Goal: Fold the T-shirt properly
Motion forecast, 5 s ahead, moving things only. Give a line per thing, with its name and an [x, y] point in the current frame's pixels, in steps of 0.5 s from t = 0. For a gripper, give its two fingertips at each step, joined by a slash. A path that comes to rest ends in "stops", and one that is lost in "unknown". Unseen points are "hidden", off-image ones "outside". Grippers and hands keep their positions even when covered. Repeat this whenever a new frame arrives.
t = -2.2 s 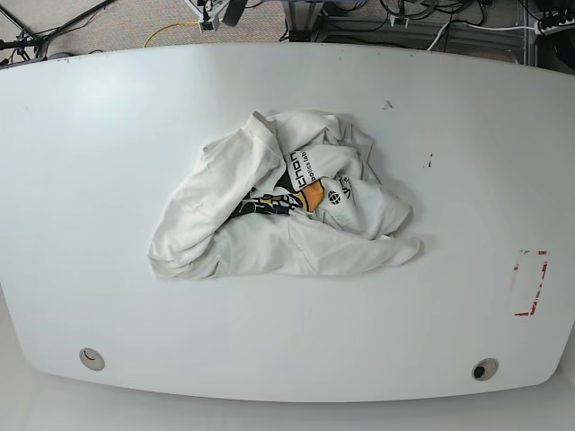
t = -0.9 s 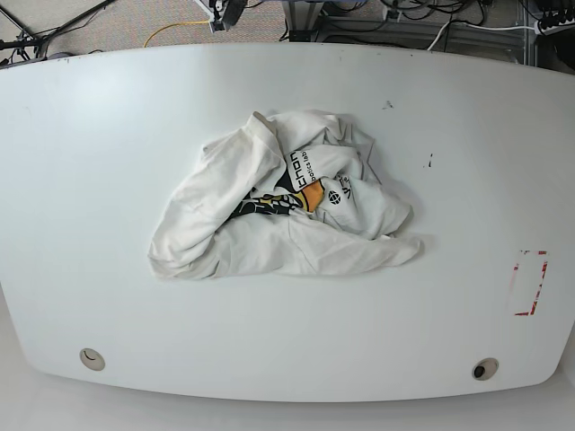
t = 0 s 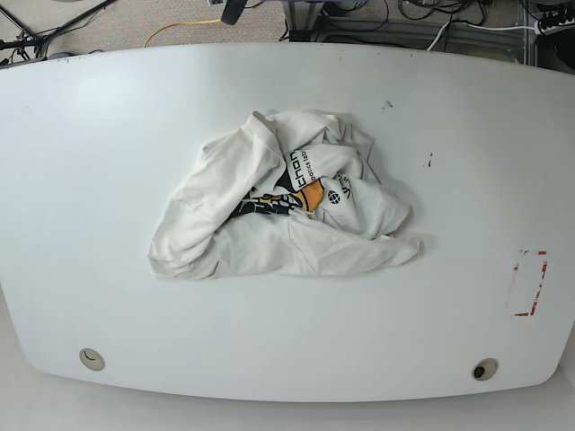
white printed T-shirt: [280, 205] [280, 205] [280, 205] [280, 205] [280, 205] [280, 205] [280, 205] [280, 205] [280, 207] [283, 203] [290, 195]
robot's left gripper: outside outside [484, 20]/[437, 9] [483, 71]/[426, 62] [430, 139]/[375, 121] [398, 167]/[347, 144] [396, 155]/[347, 132] [379, 168]/[332, 145] [352, 157]/[351, 157] [361, 143]/[360, 143] [382, 133]/[381, 132]
robot's right gripper: outside outside outside [222, 36]/[218, 37] [229, 83]/[225, 84] [230, 103]/[225, 103] [229, 104]/[225, 105] [212, 129]/[208, 129] [212, 158]/[188, 158] [200, 183]/[178, 176] [186, 219]/[167, 209]

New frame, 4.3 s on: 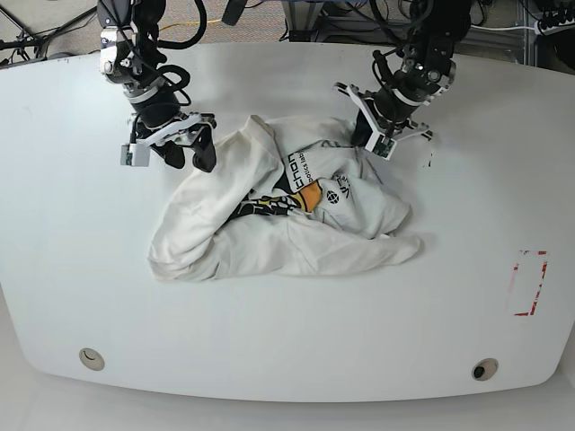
white printed T-shirt: [280, 207] [287, 199] [294, 191] [299, 186] [299, 188] [299, 187] [300, 181] [302, 170] [311, 179] [323, 205] [320, 224]
robot's left gripper: [358, 148]/[357, 147] [371, 135]/[370, 134] [390, 132]/[389, 132] [391, 133]/[390, 133] [393, 139]/[392, 139] [393, 139]/[392, 138] [393, 139]/[392, 139] [424, 145]/[423, 145] [466, 171]/[465, 170] [509, 240]/[507, 240] [532, 296]/[531, 296]
robot's right gripper: [208, 173]/[184, 169] [184, 208]/[164, 198] [199, 223]/[182, 211] [206, 201]/[189, 190] [197, 180]/[179, 169] [215, 196]/[200, 184] [208, 180]/[207, 179] [181, 174]/[180, 173] [158, 177]/[157, 177] [156, 235]/[155, 235] [156, 297]/[155, 297]

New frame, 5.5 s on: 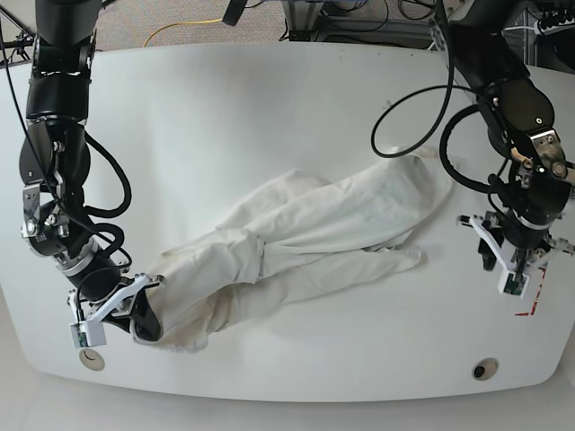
white printed T-shirt: [292, 247] [293, 244] [294, 242] [294, 242] [294, 242] [292, 242] [290, 243] [296, 245] [314, 267] [332, 316] [340, 342]
robot's left gripper: [508, 280]/[492, 276] [465, 219]/[425, 202] [455, 206]/[418, 190] [474, 194]/[437, 179] [455, 190]/[419, 174] [433, 184]/[414, 175] [413, 181]/[412, 181] [455, 209]/[454, 209] [505, 291]/[504, 291] outside/[573, 383] outside
robot's right gripper: [154, 342]/[152, 342] [165, 317]/[164, 317] [168, 306]/[166, 307] [166, 302]/[165, 302] [169, 300]/[167, 300] [169, 300]/[167, 300] [168, 300]/[167, 300] [162, 307]/[160, 307] [140, 363]/[139, 362] outside outside

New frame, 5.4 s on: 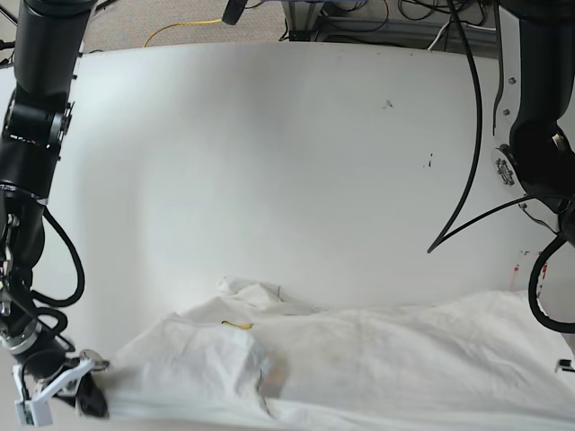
white printed T-shirt: [346, 364] [341, 291] [337, 230] [336, 213] [336, 203] [340, 212] [342, 217] stops
robot's left gripper: outside [560, 293]/[558, 292] [559, 162]/[558, 162] [540, 88]/[539, 87] [546, 130]/[545, 130] [544, 155]/[542, 155] [542, 167]/[541, 167] [556, 178]/[529, 169] [557, 201]/[529, 192] stops
robot's right gripper: [97, 429]/[96, 429] [116, 292]/[115, 292] [150, 193]/[149, 193] [152, 135]/[151, 135] [145, 152]/[144, 152] [162, 193]/[160, 193] [157, 213]/[156, 212] [159, 223]/[131, 214] [166, 190]/[135, 180] [191, 157]/[164, 146] [230, 146]/[204, 138]

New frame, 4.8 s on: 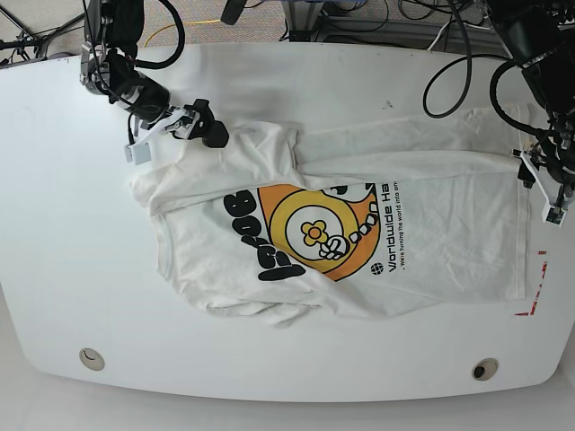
white printed T-shirt: [342, 217] [342, 217] [345, 219] [347, 220] [345, 221] [344, 221] [343, 220] [342, 220] [340, 219] [339, 219] [326, 209]
robot's left gripper: [558, 201]/[530, 192] [558, 196]/[529, 186] [557, 192]/[529, 183] [555, 185]/[527, 175] [553, 183]/[526, 173] [552, 176]/[524, 165] [540, 162]/[511, 152] [556, 141]/[527, 137] [536, 124]/[508, 121] [530, 130]/[496, 125] [499, 141]/[493, 140]
robot's right gripper: [216, 148]/[189, 139] [222, 148]/[207, 144] [217, 153]/[216, 153] [214, 206]/[213, 206] [198, 236]/[196, 236] [166, 220]/[136, 214] [152, 203]/[119, 202] [151, 201]/[130, 201] [149, 199]/[143, 199] [150, 194]/[144, 194] [142, 174]/[139, 174]

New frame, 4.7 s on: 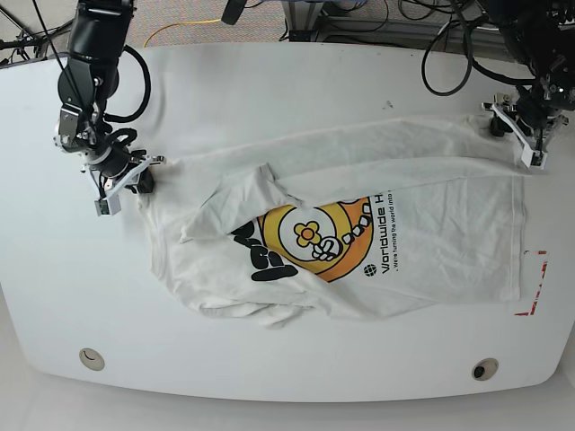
white printed T-shirt: [339, 221] [317, 200] [310, 169] [307, 162] [309, 161] [309, 161] [309, 161] [304, 160] stops
robot's left gripper: [515, 139]/[495, 136] [482, 134]/[479, 133] [497, 110]/[494, 108] [499, 107]/[495, 104] [507, 110]/[490, 99] [508, 110]/[491, 99] [509, 110]/[492, 100] stops
robot's right gripper: [149, 192]/[146, 192] [129, 156]/[126, 156] [117, 107]/[114, 107] [104, 108]/[85, 107] [145, 127]/[110, 132] [190, 132]/[164, 140] [157, 127]/[156, 127] [134, 134]/[122, 134] [140, 138]/[115, 142] [179, 122]/[170, 124] [131, 129]/[121, 131]

